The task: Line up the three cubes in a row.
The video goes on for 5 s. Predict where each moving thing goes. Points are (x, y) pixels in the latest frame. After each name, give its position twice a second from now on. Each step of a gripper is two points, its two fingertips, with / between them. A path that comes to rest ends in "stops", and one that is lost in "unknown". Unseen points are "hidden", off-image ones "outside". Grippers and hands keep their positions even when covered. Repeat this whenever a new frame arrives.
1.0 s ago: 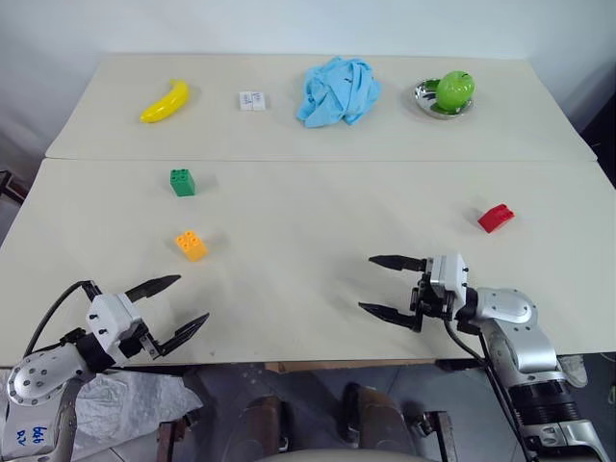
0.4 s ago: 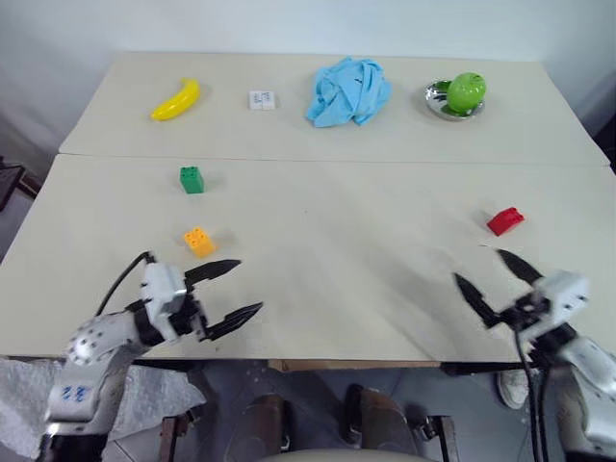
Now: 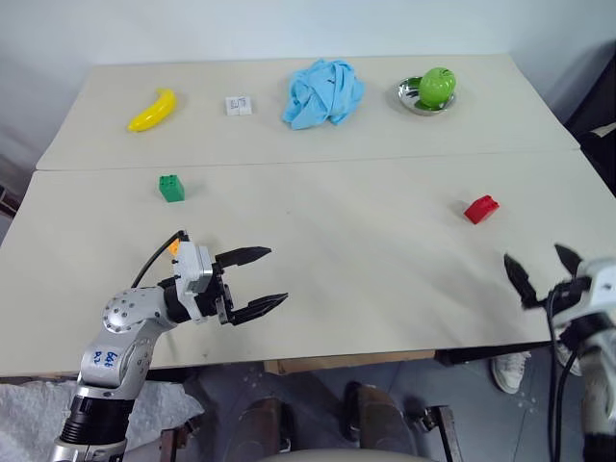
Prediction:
red toy brick: (481, 209) (491, 211) (453, 220) (394, 235) (363, 243) (366, 244) (369, 244) (365, 244) (363, 244) (363, 244) (368, 245)
green toy brick: (171, 188) (176, 184) (174, 185) (170, 186) (169, 186) (174, 185) (179, 183) (172, 184) (170, 183) (173, 174) (267, 206)
left gripper: (272, 250)/(289, 294) (273, 252)/(290, 295) (267, 255)/(284, 298) (259, 260)/(277, 303) (233, 261)/(255, 297) (166, 253)/(199, 272) (99, 246)/(143, 247) (119, 199)/(162, 197) (154, 184)/(192, 182) (157, 177)/(181, 177) (254, 194)/(261, 219)
right gripper: (554, 244)/(504, 253) (506, 209)/(473, 222) (456, 212)/(434, 229) (393, 224)/(384, 246) (359, 231)/(357, 266) (359, 238)/(352, 277) (359, 244)/(348, 289) (358, 229)/(343, 275) (357, 207)/(338, 252) (357, 210)/(337, 255) (407, 229)/(390, 276)

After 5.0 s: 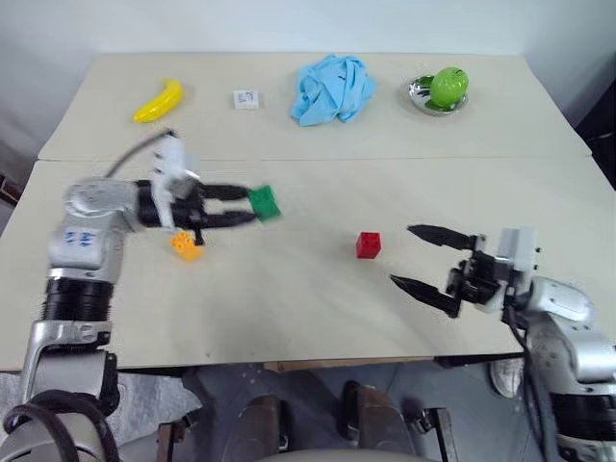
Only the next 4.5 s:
red toy brick: (369, 245) (364, 244) (370, 244) (367, 244) (365, 244) (355, 244) stops
green toy brick: (264, 203) (306, 246) (311, 245) (308, 245) (306, 245) (295, 246) (297, 246) (297, 246) (300, 245) (295, 246)
orange toy brick: (186, 246) hidden (191, 244) (188, 244) (184, 244) (171, 251) (181, 250) (242, 247) (244, 242) (237, 244)
left gripper: (250, 192)/(258, 217) (300, 235)/(304, 254) (305, 221)/(306, 252) (206, 258)/(226, 281) (106, 294)/(145, 311) (150, 238)/(182, 258) (174, 238)/(190, 250) (244, 233)/(247, 253) (248, 226)/(251, 253) (180, 256)/(190, 297)
right gripper: (406, 228)/(389, 275) (416, 245)/(399, 292) (414, 252)/(399, 298) (377, 247)/(369, 299) (340, 243)/(339, 300) (349, 254)/(346, 309) (357, 254)/(348, 307) (373, 252)/(363, 303) (380, 256)/(366, 305) (405, 243)/(395, 294)

